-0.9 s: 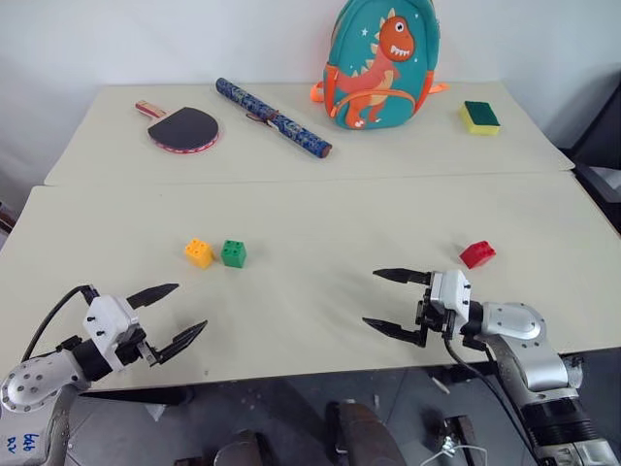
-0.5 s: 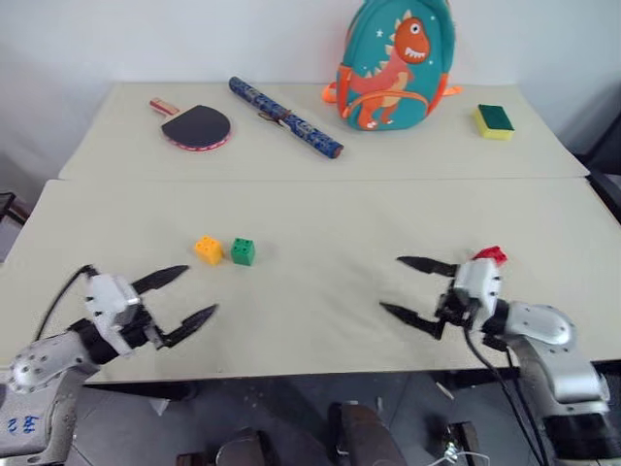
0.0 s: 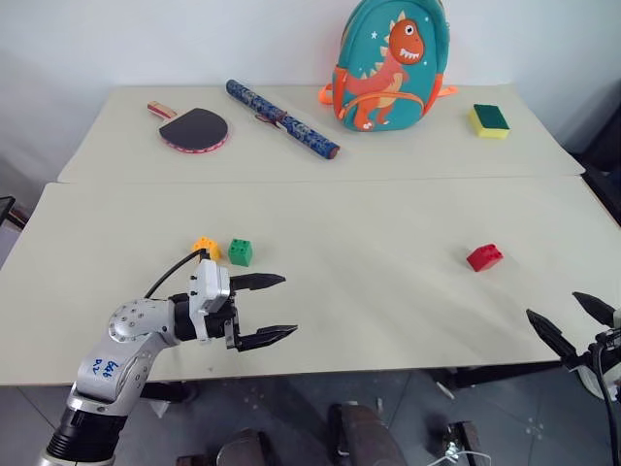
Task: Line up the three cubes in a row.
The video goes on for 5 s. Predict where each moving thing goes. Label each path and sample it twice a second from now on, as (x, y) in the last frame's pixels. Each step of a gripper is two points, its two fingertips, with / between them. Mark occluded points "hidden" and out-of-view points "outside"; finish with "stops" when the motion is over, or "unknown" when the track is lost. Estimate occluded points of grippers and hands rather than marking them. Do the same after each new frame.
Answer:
red toy brick: (484, 257) (487, 257) (466, 254) (389, 284) (371, 287) (376, 289) (376, 289) (381, 291) (385, 292) stops
green toy brick: (240, 252) (242, 252) (239, 252) (240, 252) (239, 252) (244, 251) (245, 251) (251, 250) (265, 249) (329, 294) (341, 293)
yellow toy brick: (206, 250) (208, 250) (205, 251) (206, 251) (204, 250) (210, 249) (212, 249) (218, 247) (224, 247) stops
left gripper: (286, 279)/(298, 326) (280, 283)/(291, 330) (274, 282)/(287, 329) (265, 284)/(278, 330) (208, 279)/(232, 314) (126, 293)/(167, 305) (204, 268)/(245, 276) (231, 252)/(269, 257) (253, 246)/(276, 253) (328, 282)/(330, 304) (342, 281)/(343, 302)
right gripper: (572, 292)/(526, 309) (516, 252)/(478, 267) (476, 246)/(456, 258) (389, 272)/(386, 293) (374, 264)/(375, 303) (412, 255)/(397, 304) (408, 259)/(395, 308) (408, 265)/(393, 313) (410, 269)/(394, 315) (453, 280)/(433, 325) (447, 287)/(426, 333)

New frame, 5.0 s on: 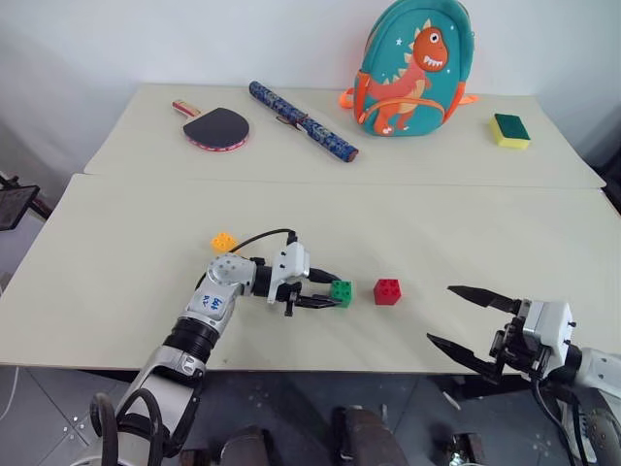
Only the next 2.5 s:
yellow toy brick: (225, 246) (227, 246) (232, 245) (225, 248) (226, 256) (276, 280)
left gripper: (342, 281)/(343, 302) (199, 285)/(224, 298) (109, 278)/(151, 287) (201, 236)/(228, 256) (222, 244)/(235, 256) (280, 266)/(283, 285)
right gripper: (447, 287)/(426, 333) (407, 270)/(391, 321) (380, 257)/(369, 311) (397, 270)/(383, 318) (403, 268)/(383, 314) (412, 272)/(392, 318)

